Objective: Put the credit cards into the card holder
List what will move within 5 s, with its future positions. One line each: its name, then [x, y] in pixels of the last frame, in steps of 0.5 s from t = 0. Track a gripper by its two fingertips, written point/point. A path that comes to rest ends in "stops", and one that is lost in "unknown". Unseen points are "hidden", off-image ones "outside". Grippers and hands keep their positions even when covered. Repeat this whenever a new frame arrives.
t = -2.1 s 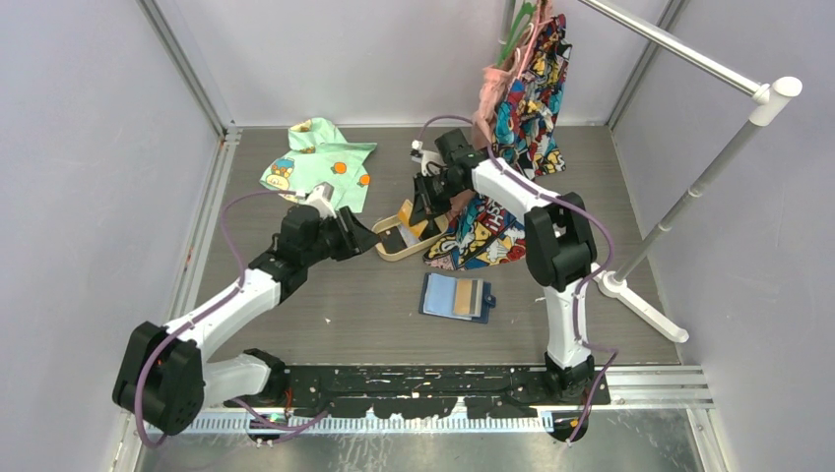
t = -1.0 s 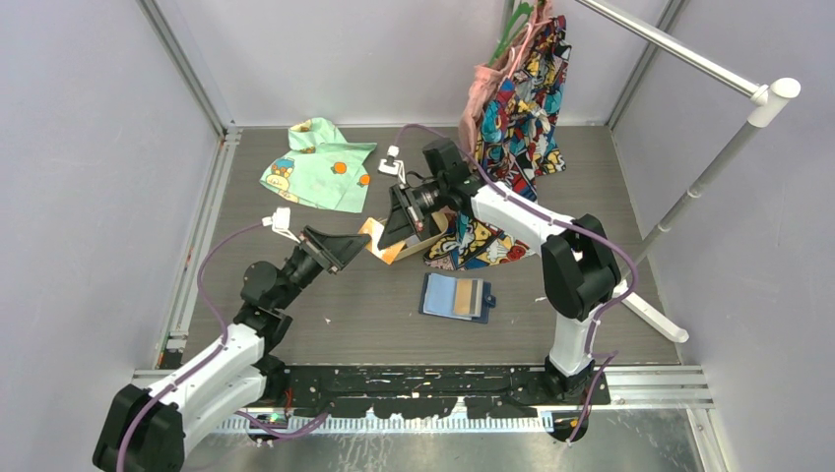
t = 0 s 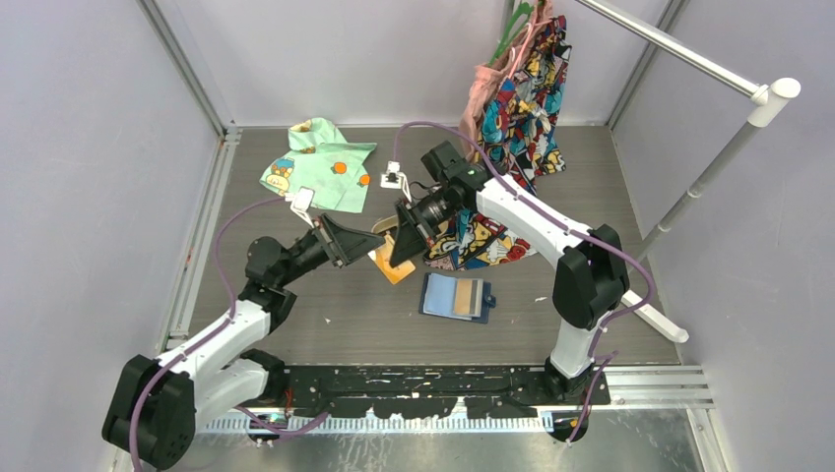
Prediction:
orange credit card: [393, 261] [389, 253] [401, 269] [413, 286] [428, 293] [444, 292] stops
robot's left gripper: [382, 236]/[383, 237] [378, 239]/[378, 240] [378, 242]/[378, 242] [401, 277]/[401, 277] [429, 286]/[429, 286] [440, 279]/[440, 278] [444, 287]/[445, 287] stops
robot's right gripper: [391, 263]/[391, 263] [385, 254]/[385, 254] [398, 262]/[401, 251] [477, 299]/[474, 284] [474, 310]/[470, 300] stops

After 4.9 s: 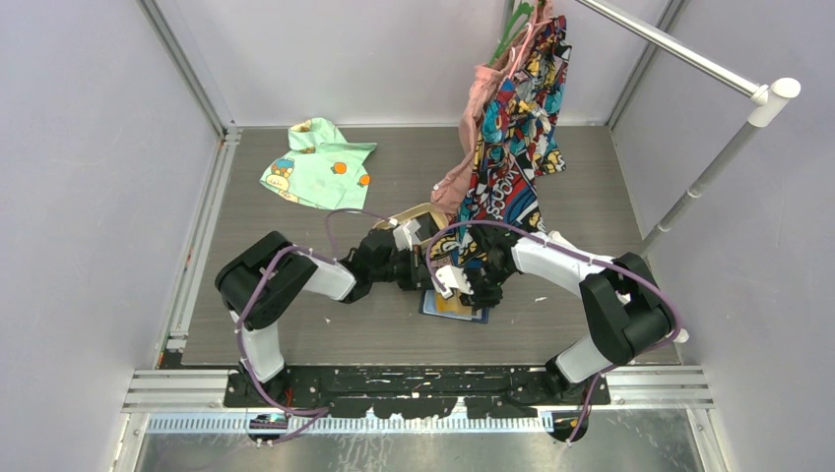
orange credit card: [447, 295] [448, 295] [449, 296] [449, 296] [452, 297] [455, 299] [459, 302] [460, 303] [459, 303] [470, 298] hidden
robot's left gripper: [443, 285]/[443, 285] [447, 283]/[447, 283] [447, 290]/[447, 290] [448, 290]/[448, 290] [449, 291]/[449, 291] [454, 290]/[454, 290] [457, 294]/[458, 294] stops
robot's right gripper: [474, 308]/[471, 300] [474, 308]/[471, 300] [474, 308]/[471, 300] [474, 308]/[471, 300] [474, 308]/[471, 300] [475, 309]/[471, 300] [465, 304]/[463, 298] [440, 307]/[440, 305] [443, 305]/[442, 302] [457, 304]/[457, 302] [469, 299]/[469, 295]

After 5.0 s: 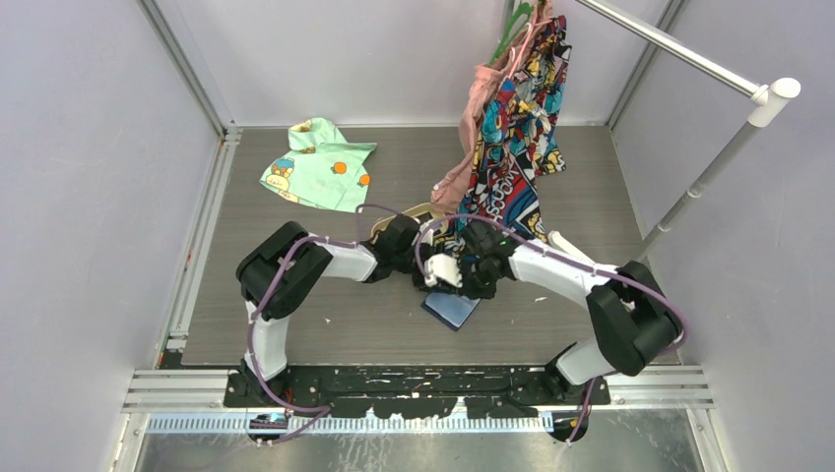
robot's left gripper: [453, 292]/[461, 290] [434, 282]/[444, 281] [384, 303]/[408, 303] [408, 305]/[423, 299] [415, 308]/[423, 300] [424, 301]/[429, 294] [438, 289]/[444, 283] [444, 283]/[451, 280] [433, 299]/[440, 297] [440, 297]/[446, 296] [444, 296]/[451, 295]
robot's right gripper: [471, 297]/[470, 293] [471, 285]/[478, 273] [473, 283]/[485, 272] [469, 289]/[476, 284] [471, 289]/[478, 284] [471, 289]/[477, 285] [466, 291]/[473, 287] [467, 284]/[475, 280] [474, 274]/[481, 268] [463, 292]/[463, 283] [470, 308]/[470, 300]

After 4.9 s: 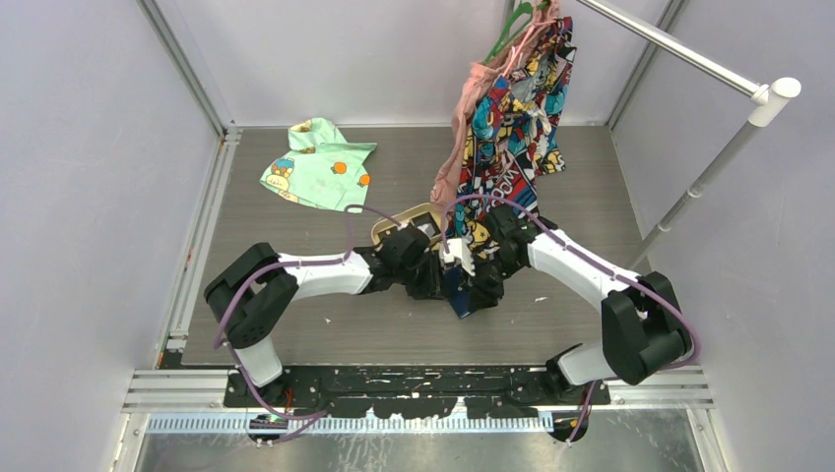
robot's left gripper: [444, 297]/[451, 296] [451, 286]/[458, 285] [459, 284]/[464, 283] [457, 288]/[460, 288] [456, 290]/[459, 290] [456, 292]/[459, 291] [455, 293]/[458, 293] [454, 295]/[457, 294] [449, 301]/[452, 301] [457, 289]/[460, 290] [467, 288]/[470, 288]
robot's right gripper: [468, 309]/[468, 300] [476, 307]/[475, 298] [477, 308]/[476, 298] [481, 290]/[481, 277] [485, 296]/[477, 273] [478, 291]/[467, 274] [481, 295]/[471, 279] [476, 290]/[472, 283] [479, 280]/[480, 273] [478, 284]/[479, 278] [478, 287]/[478, 280]

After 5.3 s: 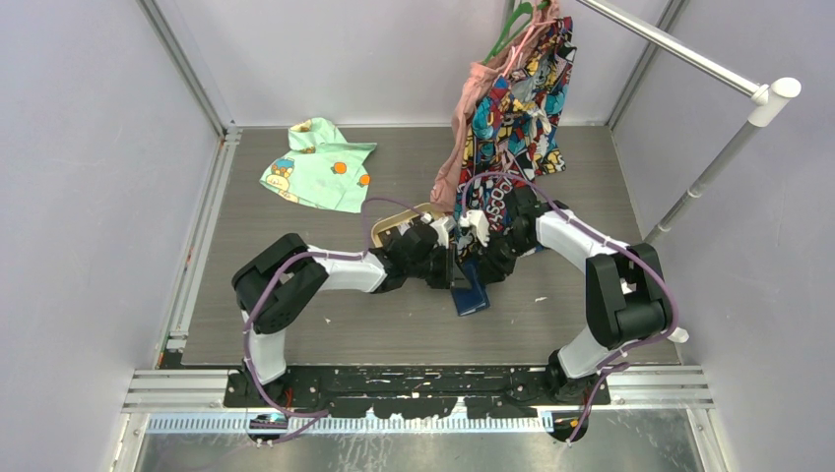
robot's left gripper: [469, 287]/[472, 287] [469, 287]/[472, 287] [468, 288]/[471, 287] [469, 288]/[472, 287] [469, 287]/[472, 287] [469, 287]/[472, 287] [469, 287]/[472, 287] [468, 287]/[472, 286] [456, 287]/[460, 286] [445, 282]/[448, 282] [445, 283]/[448, 283]
robot's right gripper: [478, 282]/[480, 277] [480, 279]/[486, 275] [483, 274]/[494, 268] [479, 285]/[489, 274] [490, 273]/[500, 261] [490, 253]/[501, 247] [478, 276]/[489, 269] [487, 273]/[487, 273] [468, 266]/[468, 266] [461, 271]/[464, 268] [466, 268]/[471, 263]

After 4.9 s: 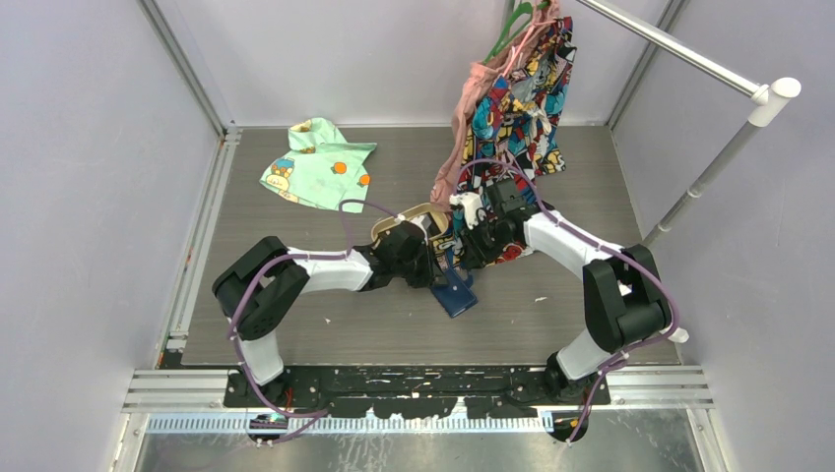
robot's right gripper: [466, 266]/[470, 262] [469, 273]/[474, 269] [472, 275]/[476, 272] [476, 274]/[476, 274] [468, 264]/[468, 264] [463, 275]/[463, 275] [461, 281]/[461, 281] [459, 283]/[459, 283] stops

